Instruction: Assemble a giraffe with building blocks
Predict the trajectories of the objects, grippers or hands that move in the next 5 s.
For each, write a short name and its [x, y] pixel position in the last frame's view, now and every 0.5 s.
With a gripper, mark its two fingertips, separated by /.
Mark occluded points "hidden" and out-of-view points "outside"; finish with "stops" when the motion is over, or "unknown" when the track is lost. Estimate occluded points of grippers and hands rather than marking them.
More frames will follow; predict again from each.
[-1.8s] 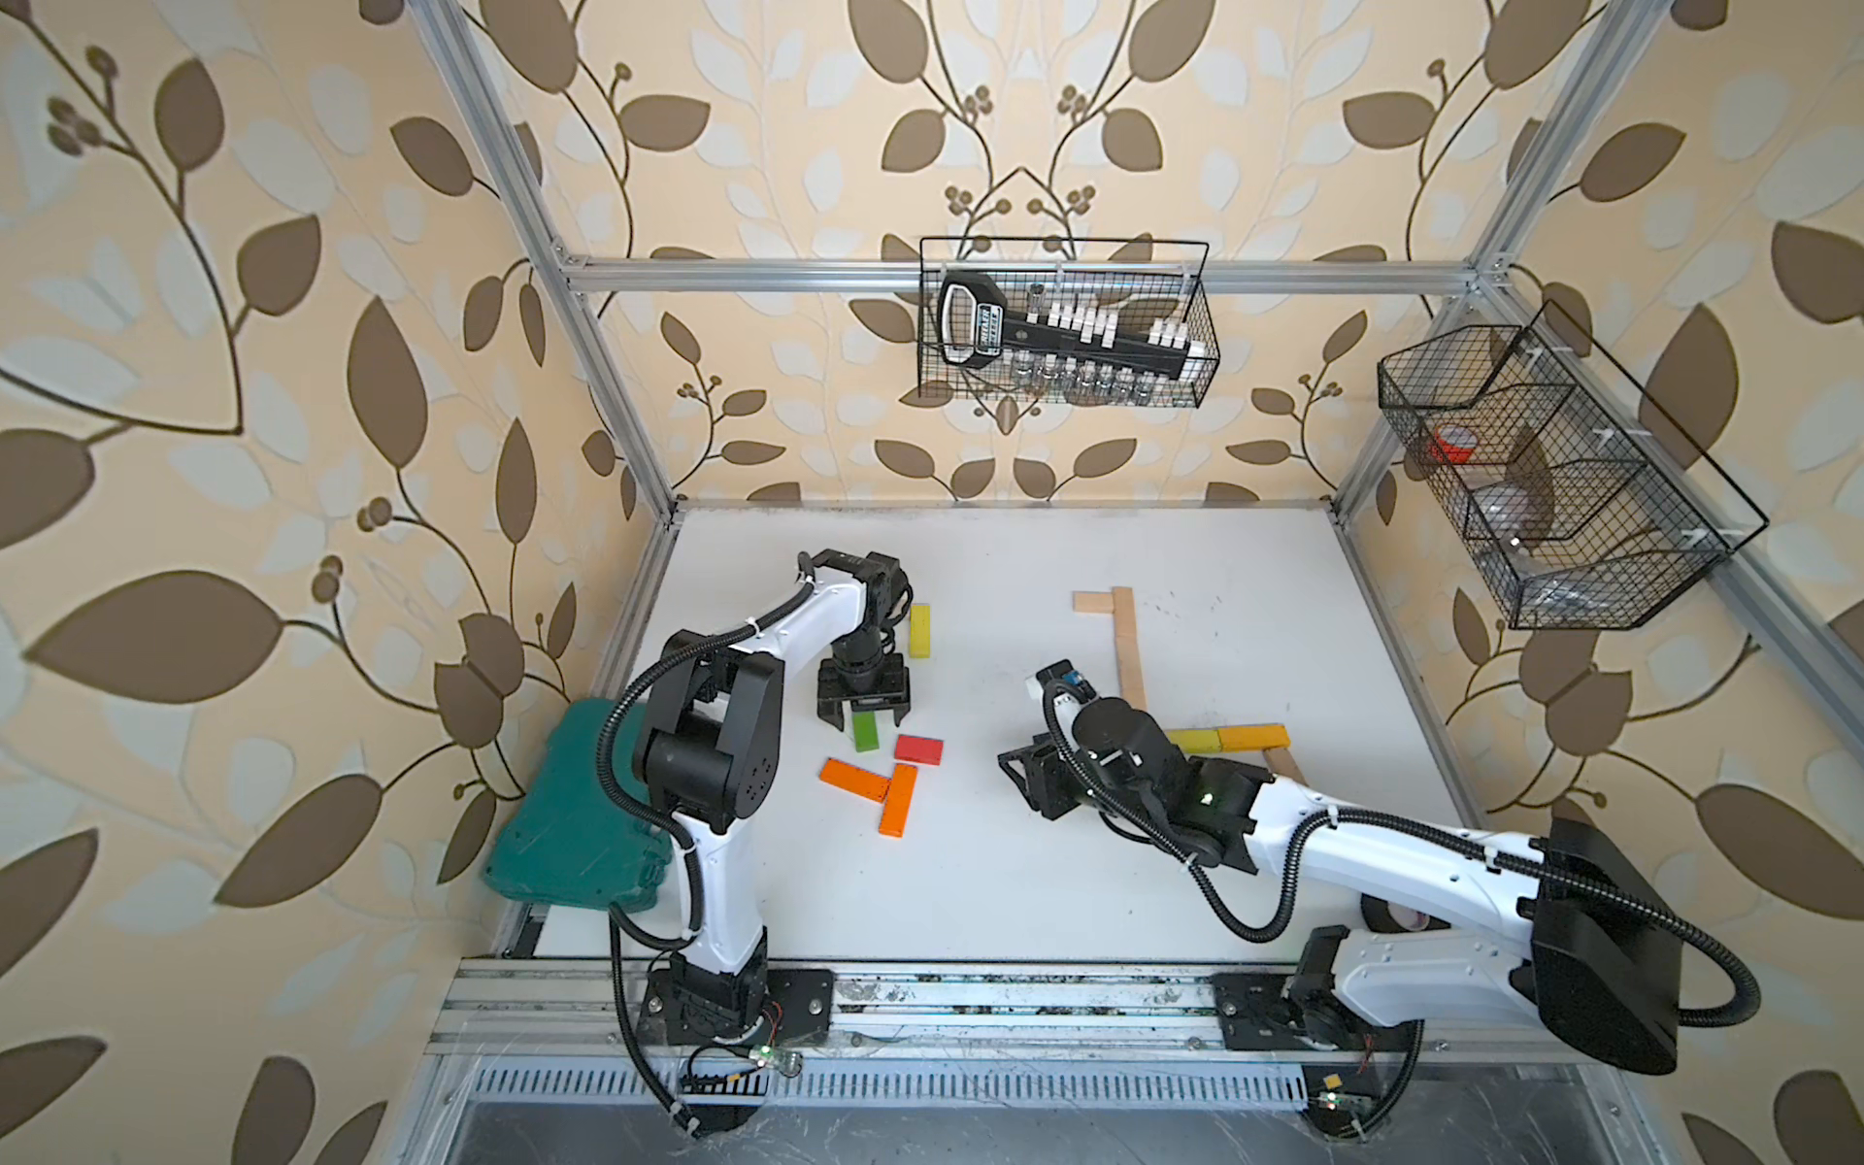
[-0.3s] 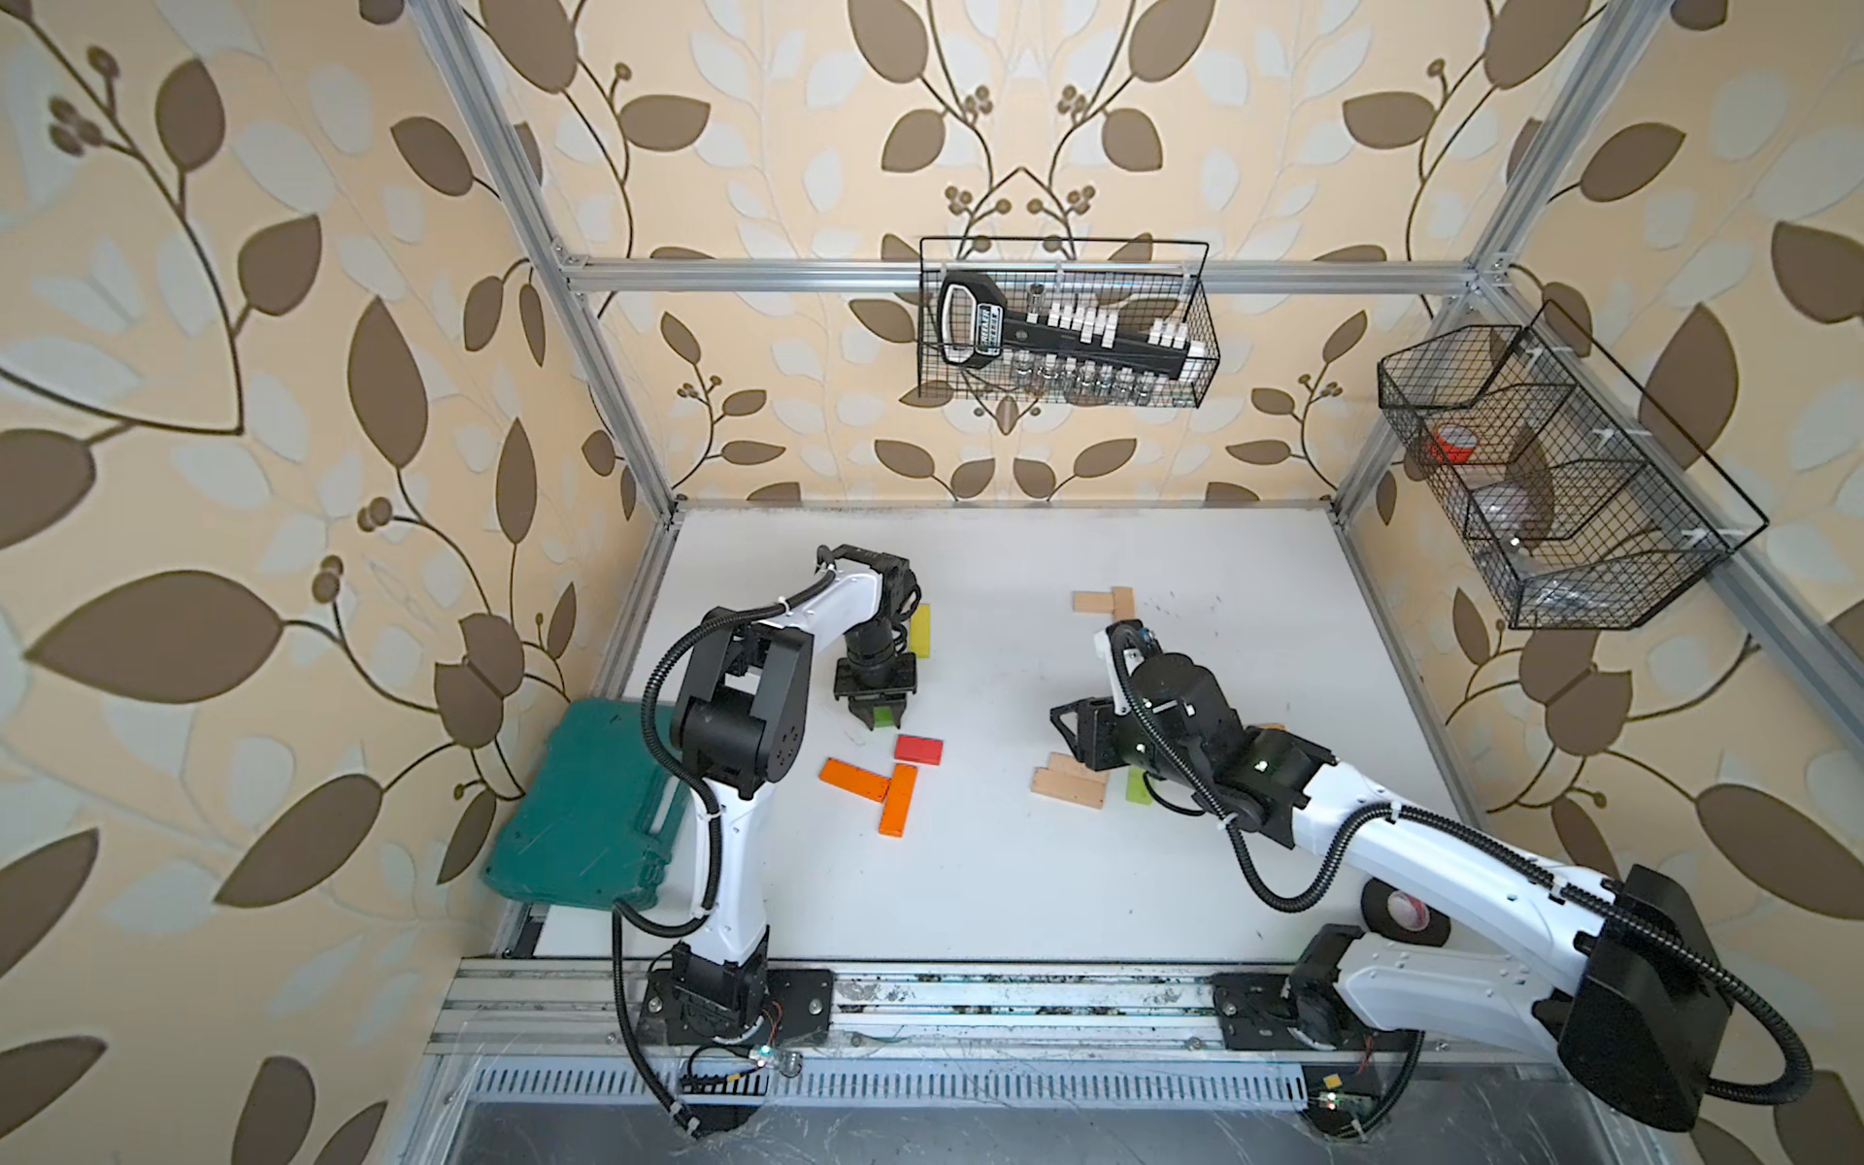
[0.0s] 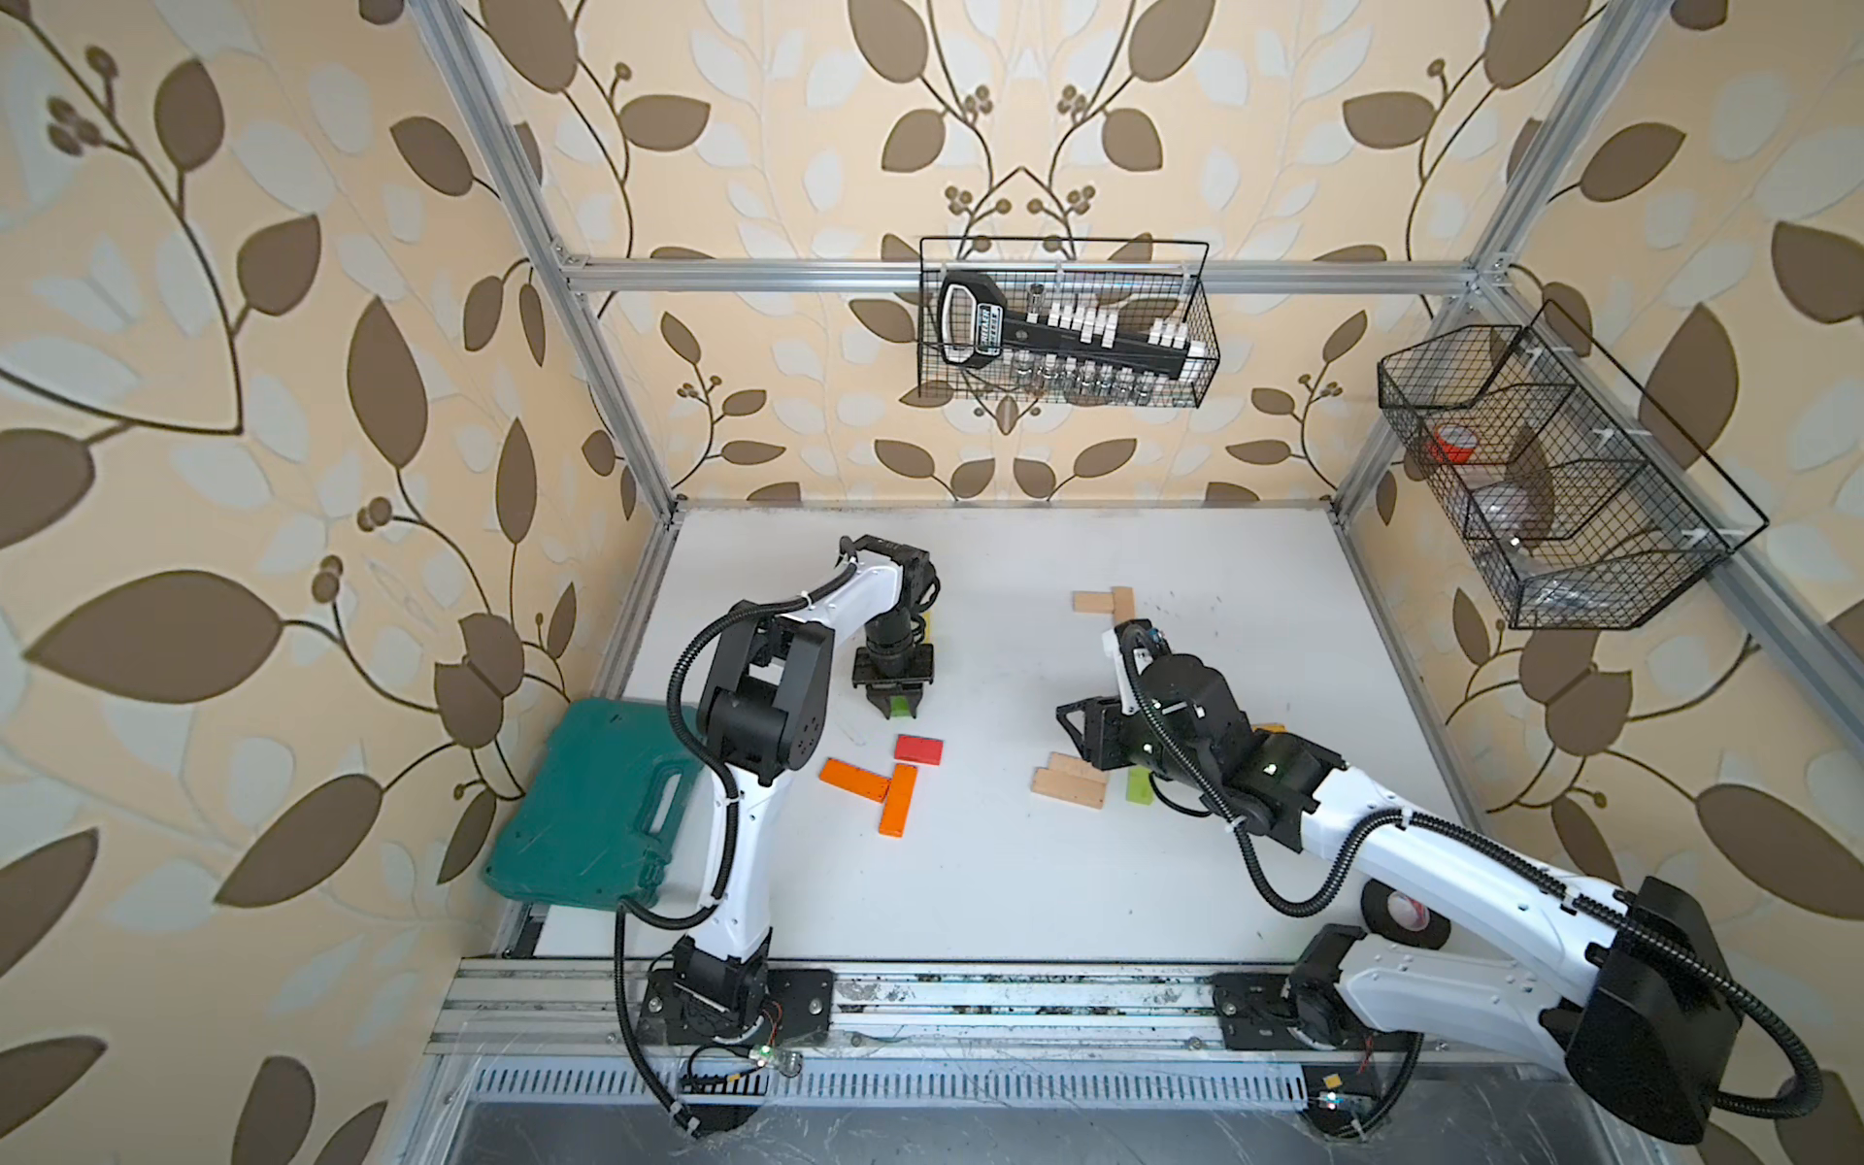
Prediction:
robot's left gripper: [894, 716]/[915, 715] [905, 709]/[931, 709] [905, 705]/[926, 706] [907, 698]/[931, 699] [897, 696]/[941, 698] [833, 677]/[893, 671] [810, 790]/[872, 758] [813, 815]/[860, 762] [818, 815]/[858, 765] [833, 811]/[866, 772] [841, 798]/[857, 784]
robot's right gripper: [1059, 713]/[1089, 709] [1062, 714]/[1092, 710] [1062, 716]/[1091, 712] [1062, 716]/[1090, 713] [1061, 717]/[1090, 714] [1043, 732]/[1070, 722] [1000, 755]/[1027, 743] [992, 756]/[1018, 741] [1002, 766]/[1027, 751] [1018, 760]/[1043, 746] [1019, 760]/[1044, 745]

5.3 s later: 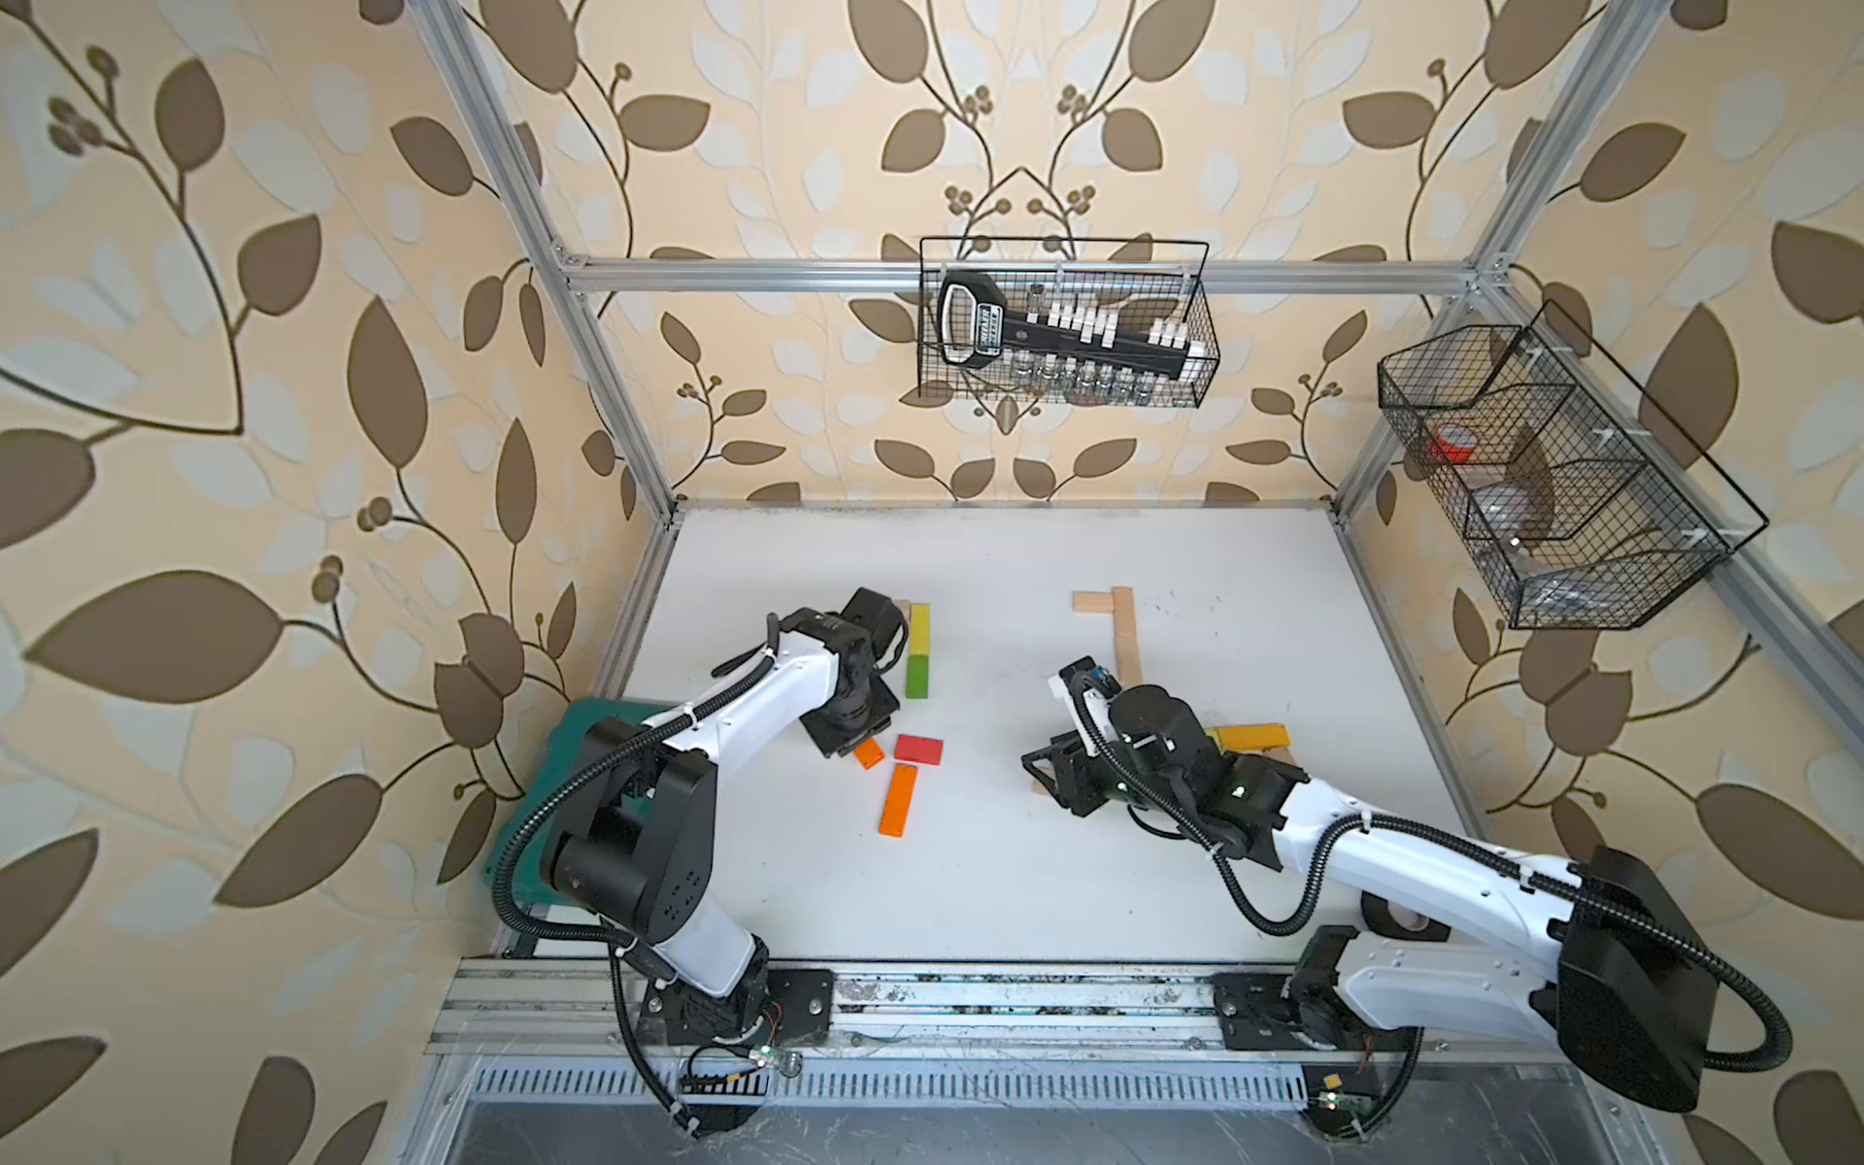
orange block: [856, 743] [976, 676] [952, 715] [929, 747] [920, 746] [916, 738] stops
robot's left gripper: [850, 744]/[868, 732] [966, 673]/[986, 672] [944, 718]/[964, 720] [914, 759]/[934, 761] [912, 740]/[932, 740] [901, 738]/[928, 738] [904, 738]/[924, 738] [905, 736]/[925, 736] [905, 731]/[926, 731] stops
robot's right gripper: [1025, 760]/[1050, 746] [1048, 743]/[1074, 730] stops

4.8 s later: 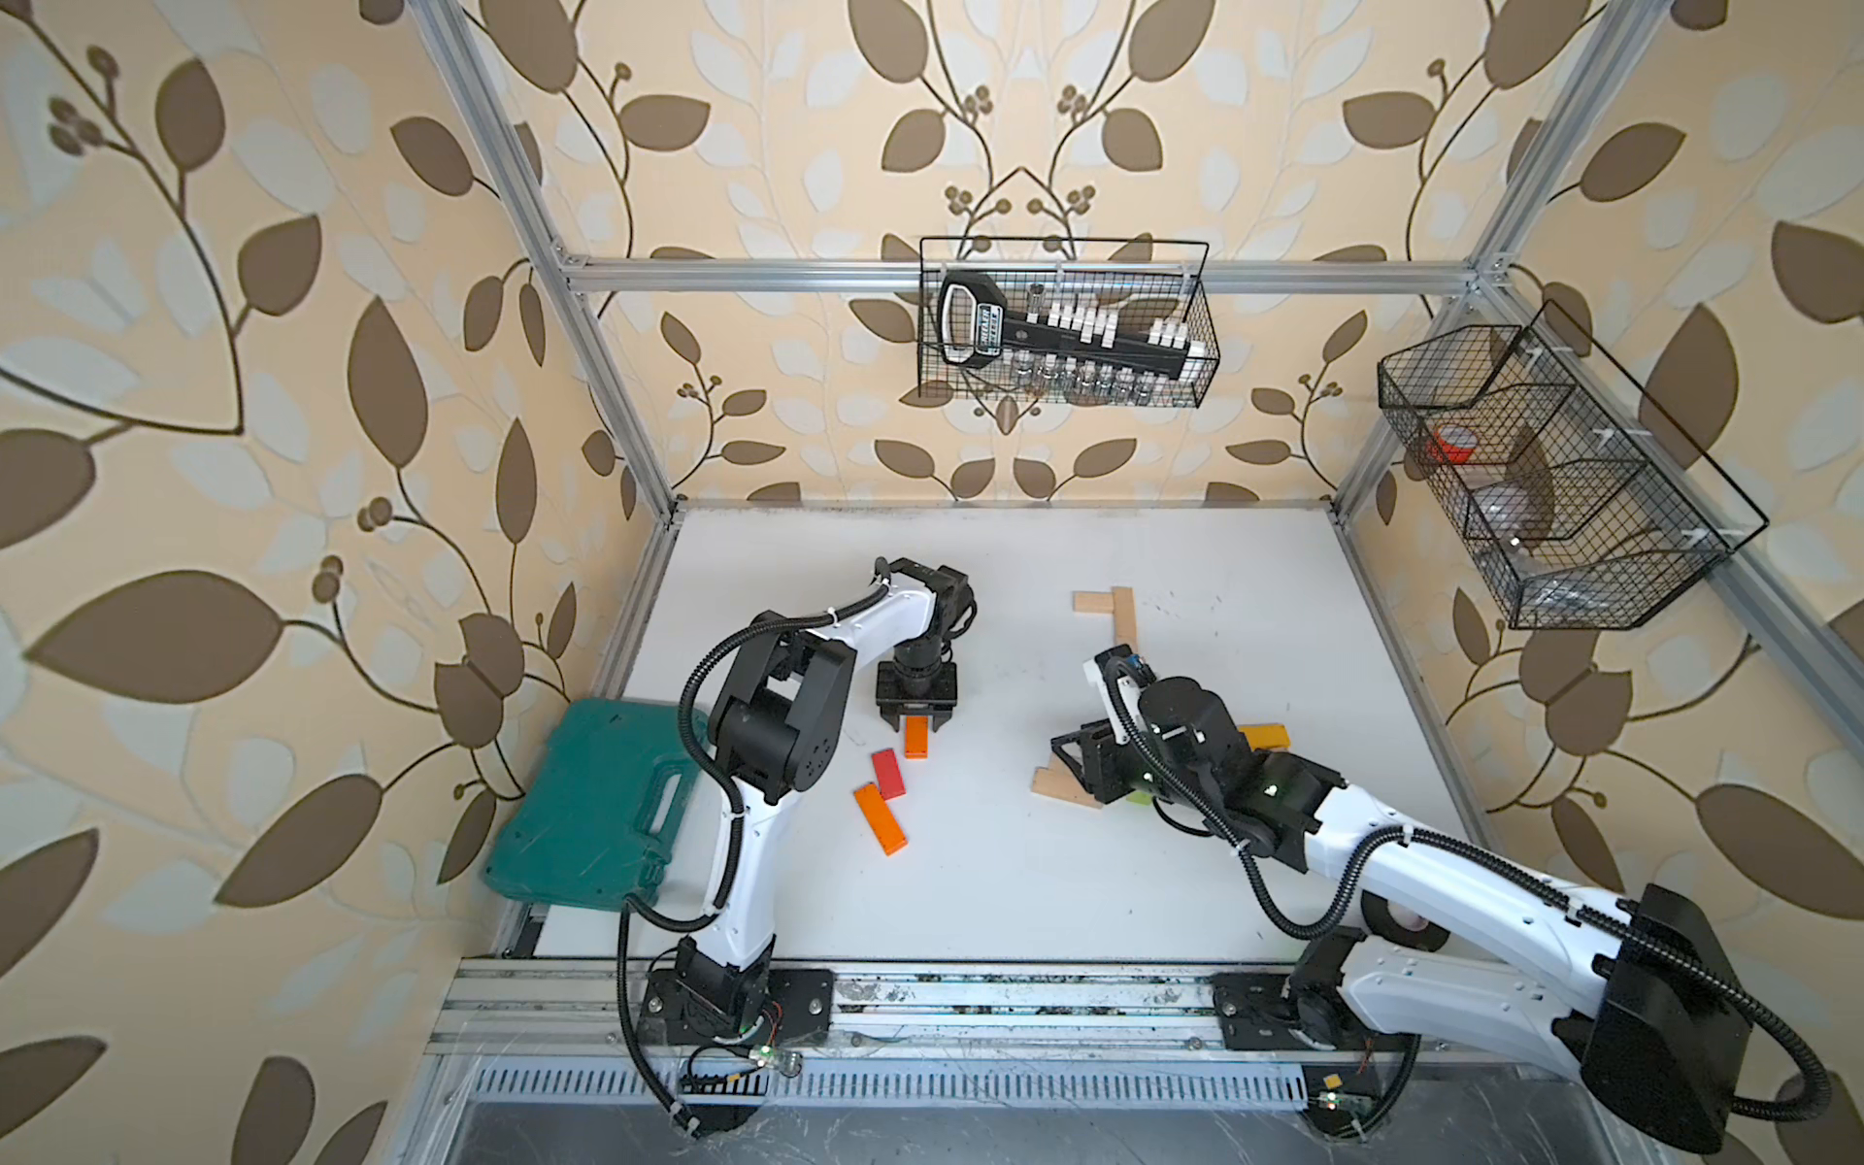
red block: [888, 772] [888, 772] [888, 772] hidden hidden hidden hidden hidden hidden [978, 757] [968, 755]
robot's left gripper: [900, 728]/[934, 728] [871, 667]/[929, 666] [717, 657]/[807, 638] [676, 699]/[761, 668] [678, 705]/[761, 672] [680, 707]/[763, 675] [680, 708]/[764, 675] [680, 708]/[764, 675] [684, 706]/[769, 673] [708, 712]/[792, 682] [719, 707]/[803, 678]
robot's right gripper: [1054, 744]/[1079, 733] [1034, 746]/[1061, 734] [903, 768]/[932, 752] [869, 773]/[895, 756] [880, 776]/[903, 761] [884, 778]/[898, 768] [884, 780]/[898, 770] [882, 787]/[895, 776] [919, 769]/[928, 753] [975, 761]/[977, 744] [970, 761]/[970, 745]

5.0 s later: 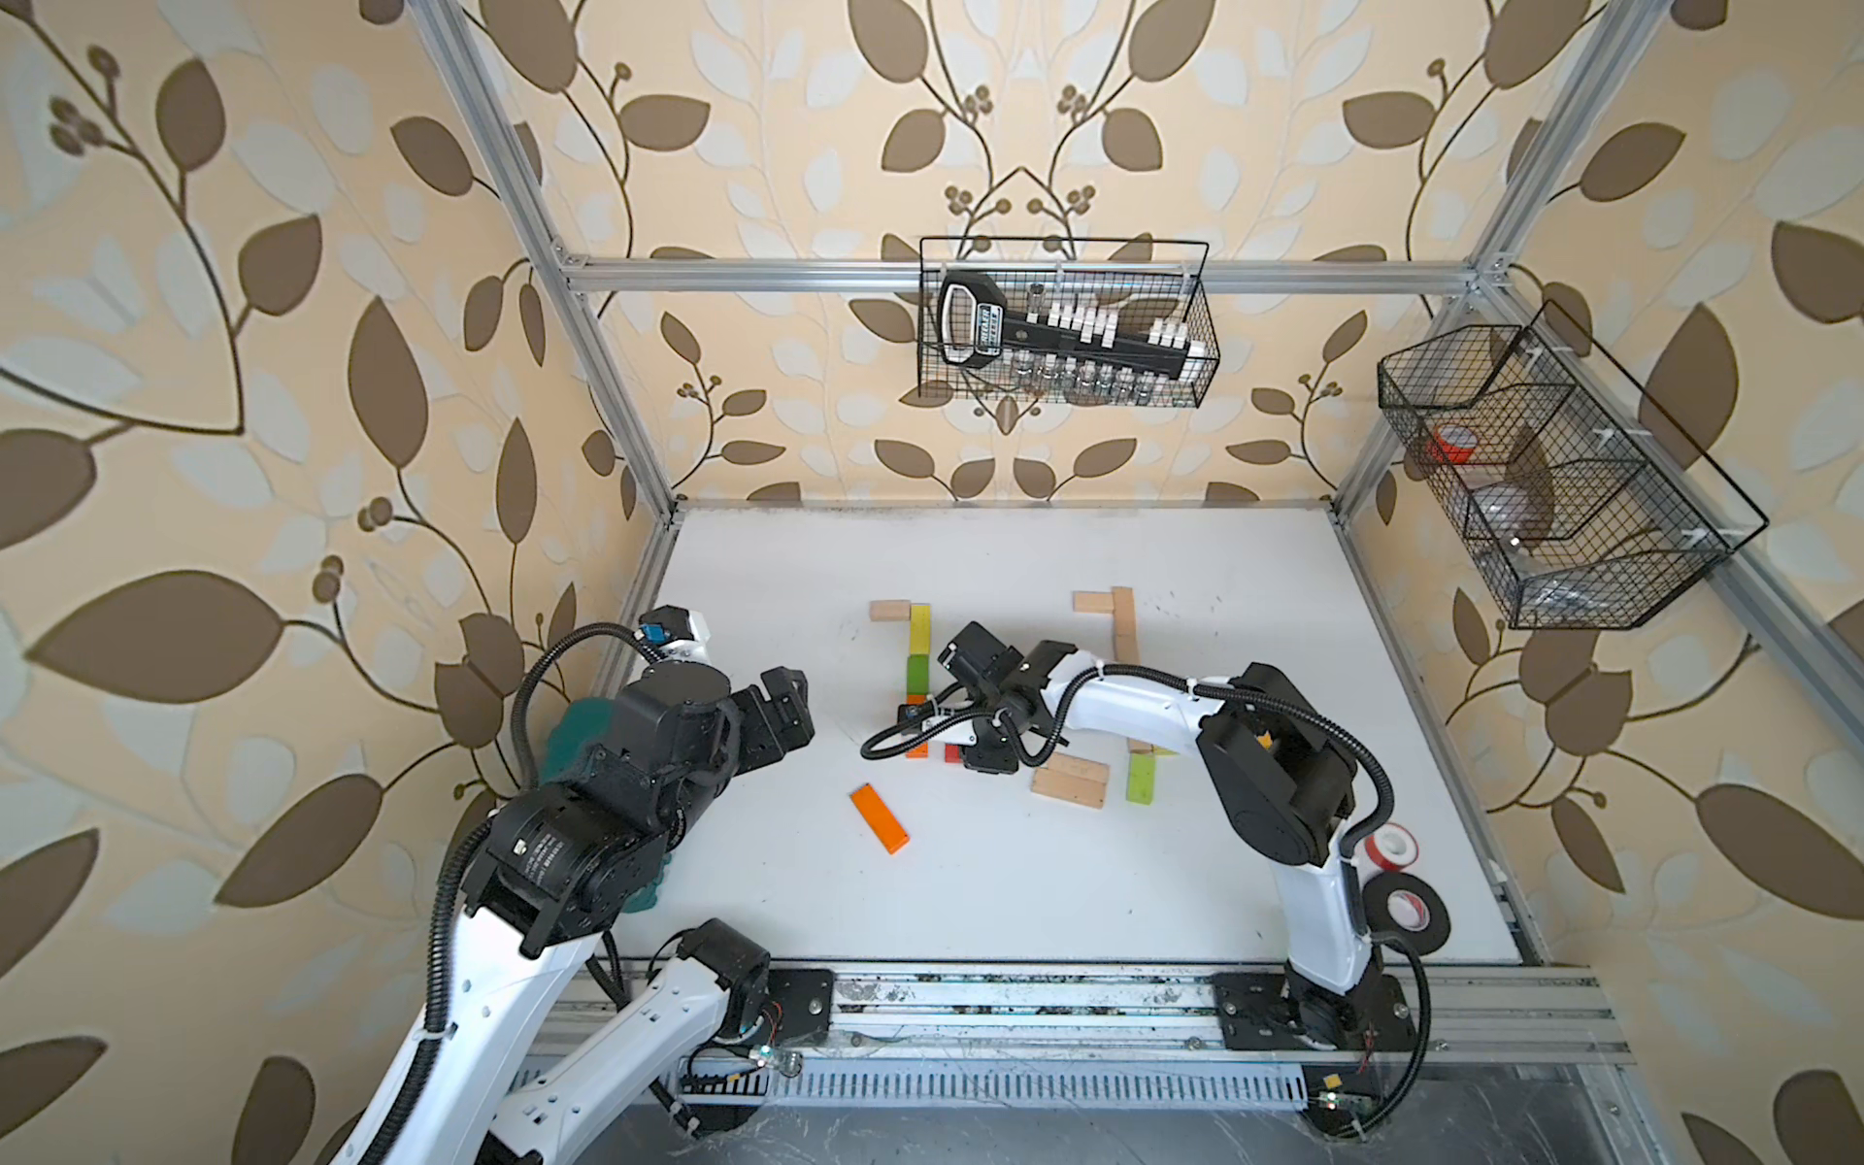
robot's right gripper: [967, 760]/[968, 744] [953, 753]/[953, 737] [952, 754]/[951, 736] [950, 754]/[950, 734] [950, 762]/[949, 723] [950, 708]/[964, 666] [1016, 685]/[1057, 675] [1047, 733]/[1091, 742] [1062, 751]/[1114, 767] [1051, 755]/[1102, 770] [1059, 749]/[1073, 752]

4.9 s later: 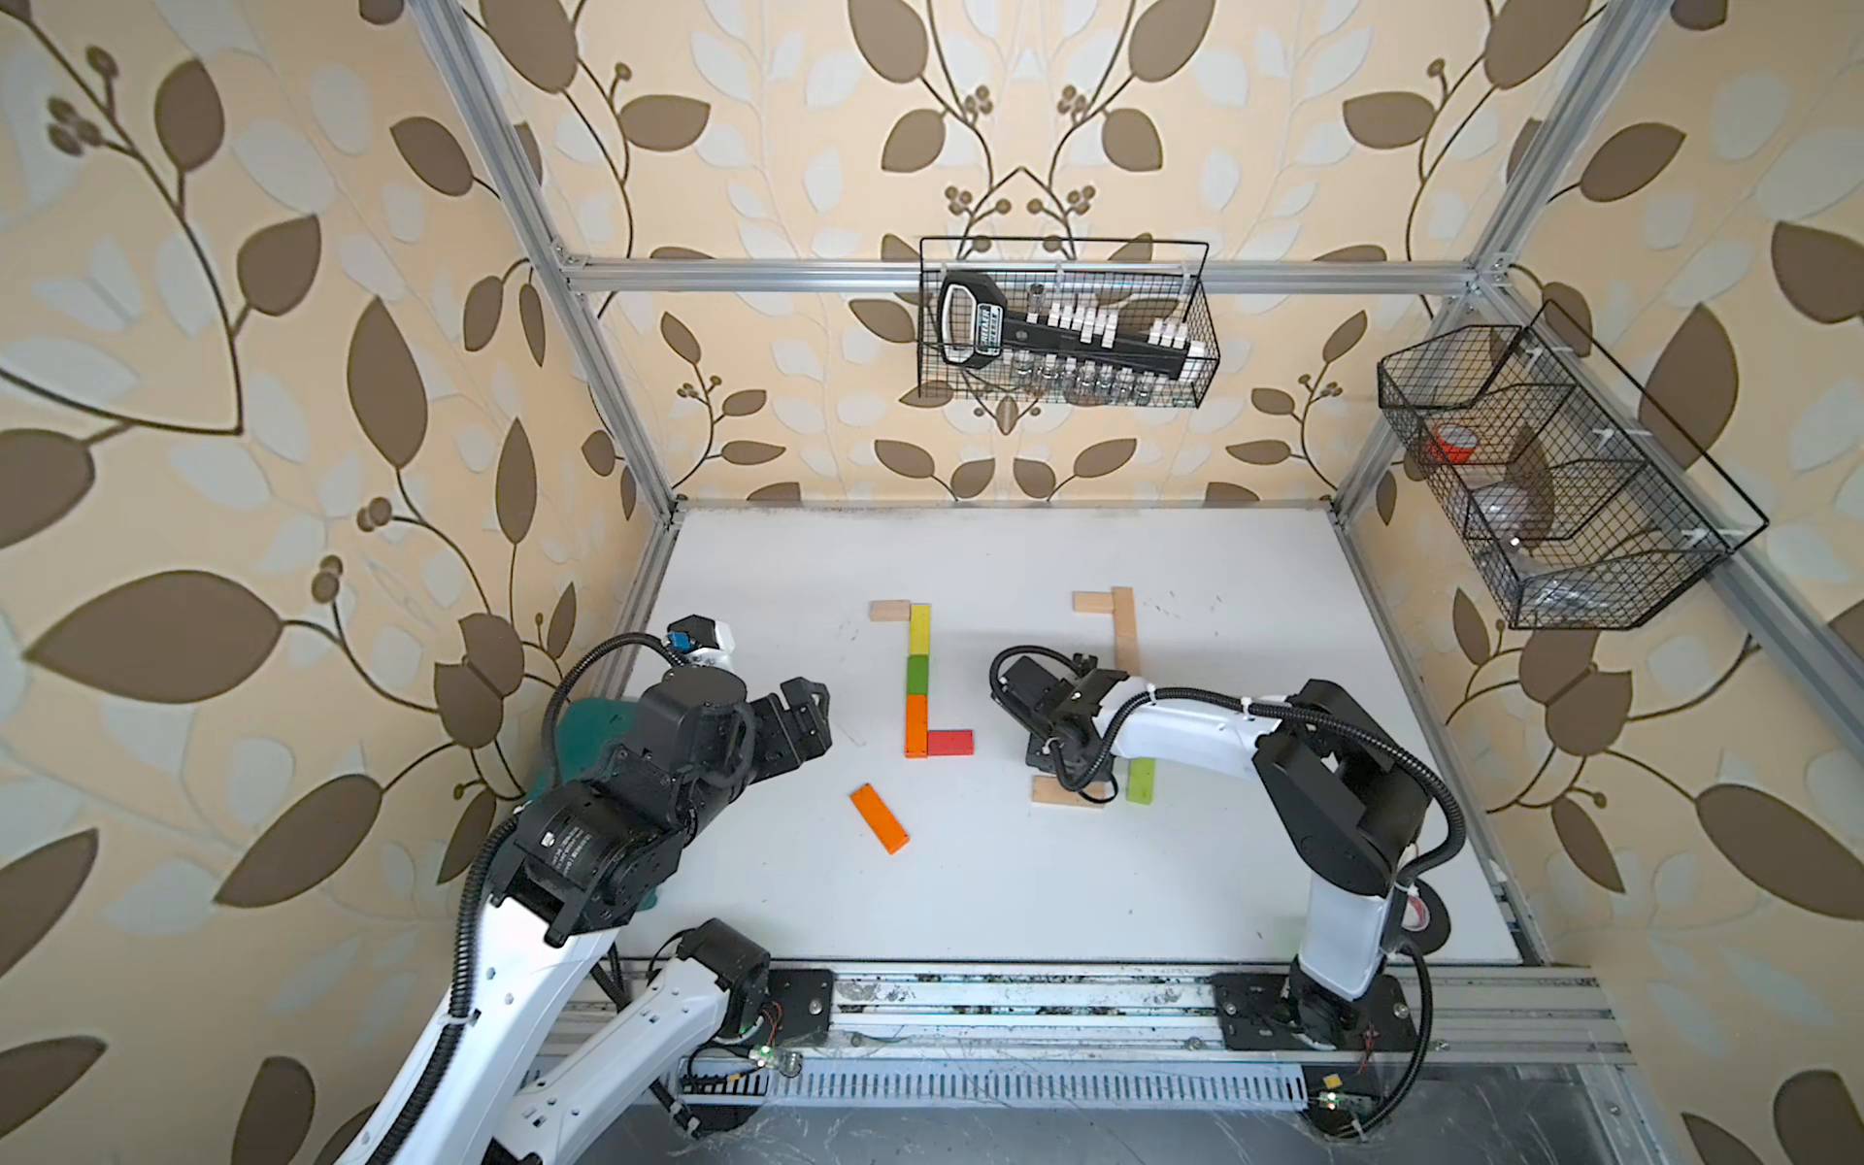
plain wooden block: [1075, 766] [1064, 756] [1052, 746] [1037, 744] [1016, 750] [1002, 749] stops
robot's left gripper: [748, 719]/[825, 692] [745, 718]/[823, 691] [744, 717]/[822, 690] [746, 718]/[823, 691] [747, 716]/[826, 690] [747, 716]/[826, 689] [747, 716]/[826, 690] [747, 720]/[825, 692] [788, 796]/[859, 773] [830, 841]/[899, 828] [848, 844]/[909, 836]
robot's right gripper: [1060, 753]/[1079, 757] [1052, 740]/[1063, 737] [1047, 723]/[1052, 713] [1047, 752]/[1048, 741] [1027, 749]/[1027, 738] [1012, 753]/[1011, 742] [1011, 755]/[1010, 738] [1013, 759]/[1013, 722] [996, 733]/[1014, 686] [1019, 776]/[1044, 729] [1043, 786]/[1068, 740]

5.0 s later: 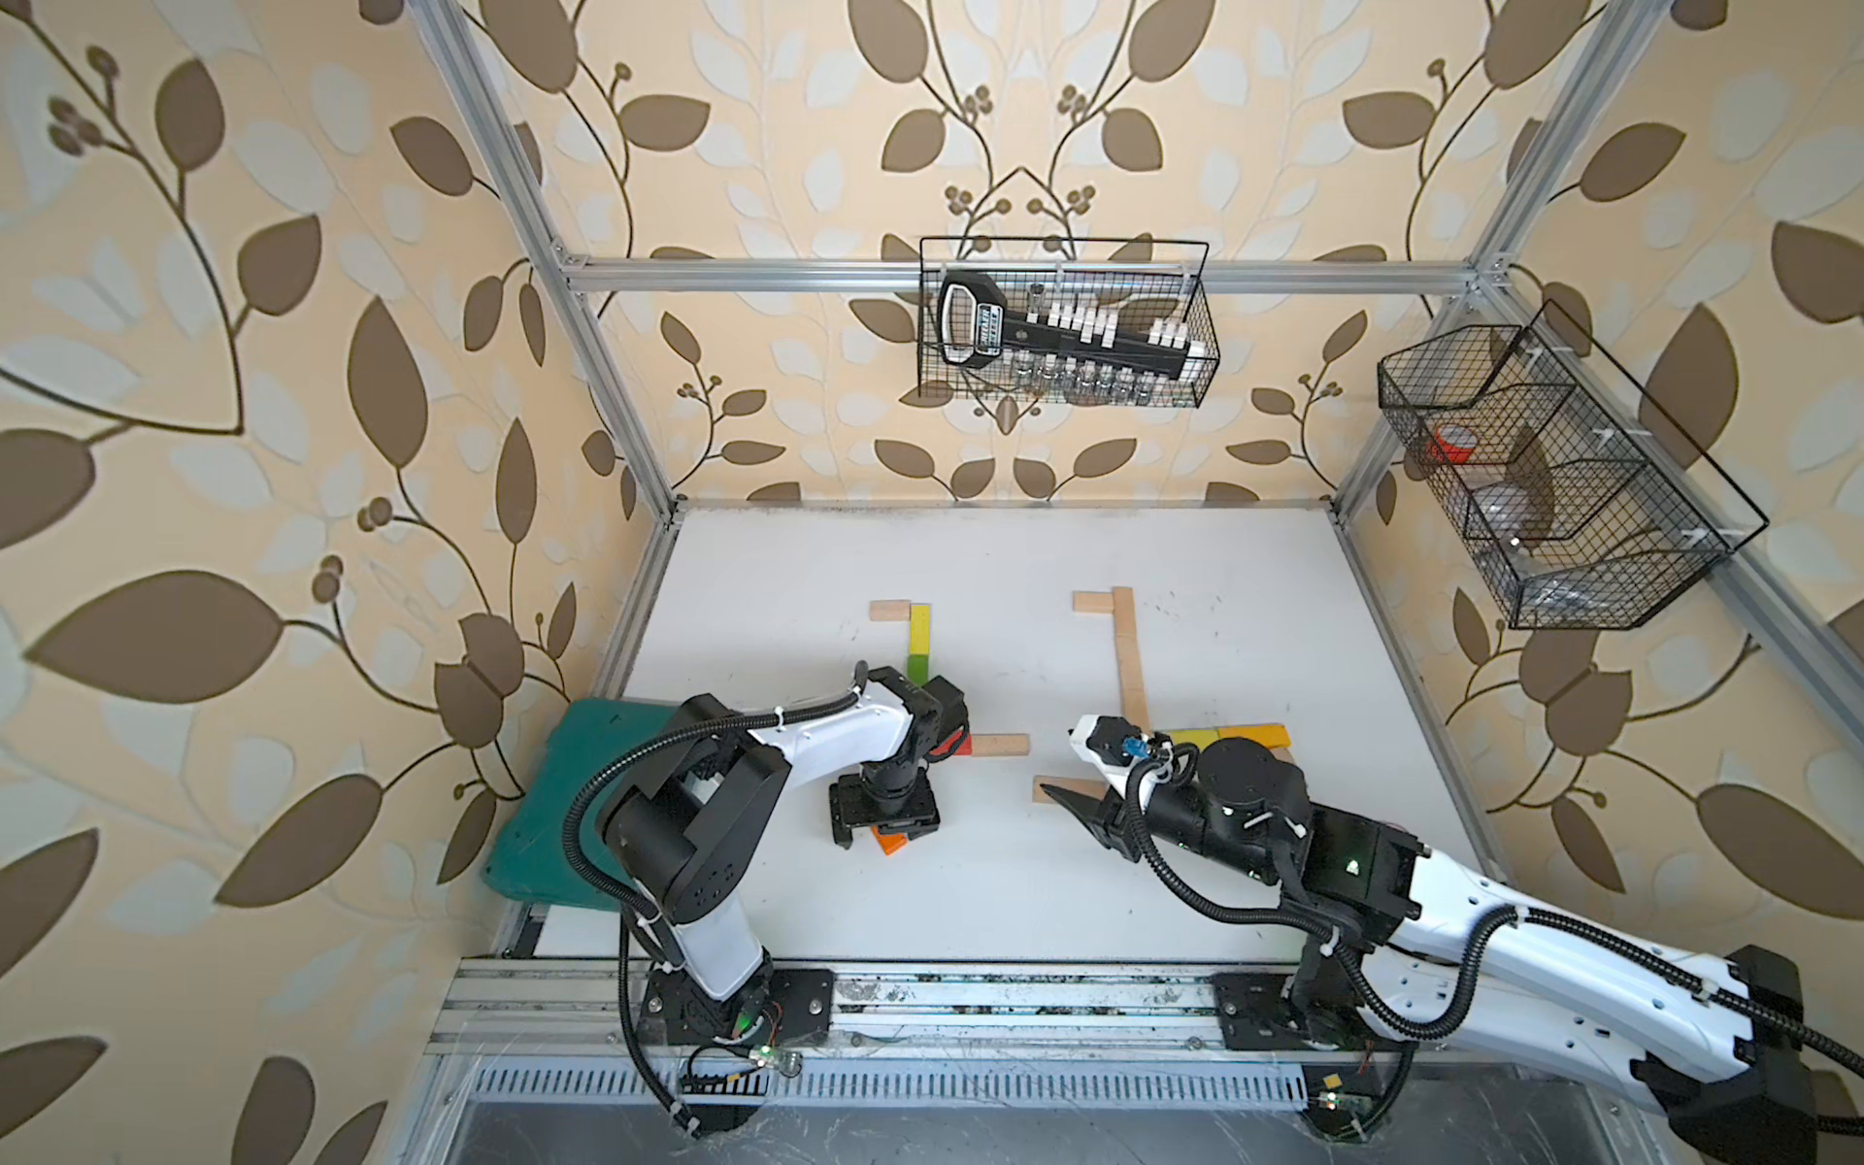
robot's left gripper: [848, 844]/[909, 836] [863, 829]/[897, 825] [870, 833]/[892, 836] [884, 818]/[905, 824] [883, 811]/[904, 816] [886, 804]/[906, 809] [887, 797]/[907, 803] [886, 795]/[908, 801] [884, 793]/[913, 801] [876, 718]/[926, 730] [815, 701]/[891, 713]

